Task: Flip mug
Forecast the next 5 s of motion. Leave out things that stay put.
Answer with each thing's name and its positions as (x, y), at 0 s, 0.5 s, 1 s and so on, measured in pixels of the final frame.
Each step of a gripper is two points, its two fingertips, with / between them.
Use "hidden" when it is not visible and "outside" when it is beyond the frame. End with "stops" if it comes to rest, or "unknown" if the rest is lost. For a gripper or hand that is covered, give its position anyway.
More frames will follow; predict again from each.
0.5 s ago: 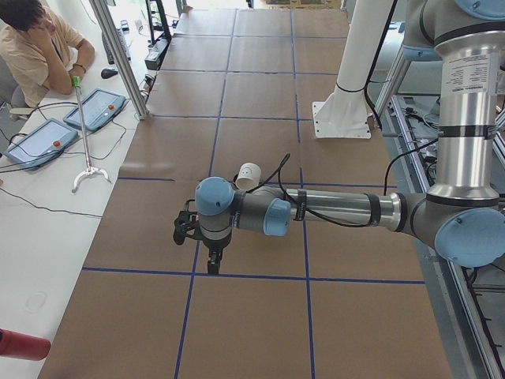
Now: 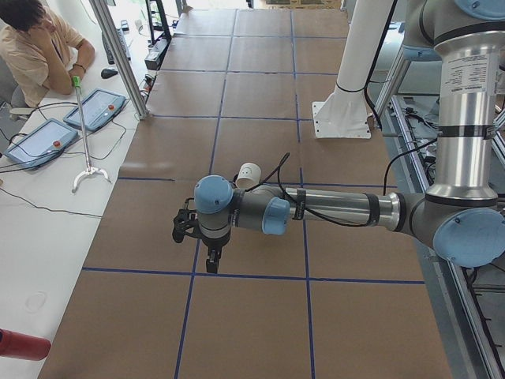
white mug with black handle: (248, 176) (248, 176) (248, 176) hidden hidden (248, 176) (248, 176) (248, 170) (248, 145) (248, 128) (247, 116)
black robot gripper: (211, 273)/(212, 270) (210, 251)/(211, 248) (210, 229)/(212, 227) (228, 209)/(229, 207) (240, 191)/(241, 187) (249, 175)/(250, 171) (250, 172)/(250, 168) (251, 167)/(252, 163) (252, 140)/(252, 135) (250, 122)/(250, 117) (247, 111)/(248, 106)

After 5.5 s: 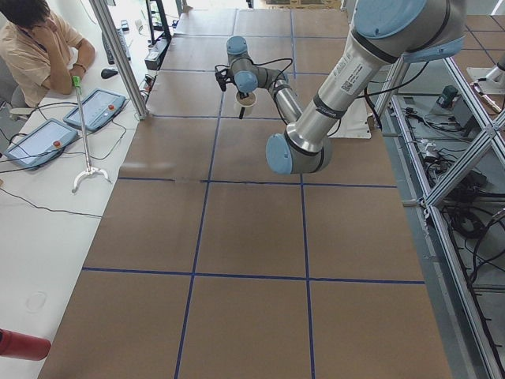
black robot gripper: (245, 99)/(245, 95) (245, 105)/(245, 101) (247, 108)/(248, 104) (233, 117)/(233, 113) (217, 144)/(219, 141) (208, 228)/(215, 226) (203, 282)/(214, 280) (207, 283)/(217, 282) (210, 284)/(219, 283) (212, 287)/(220, 285) (213, 289)/(221, 287)

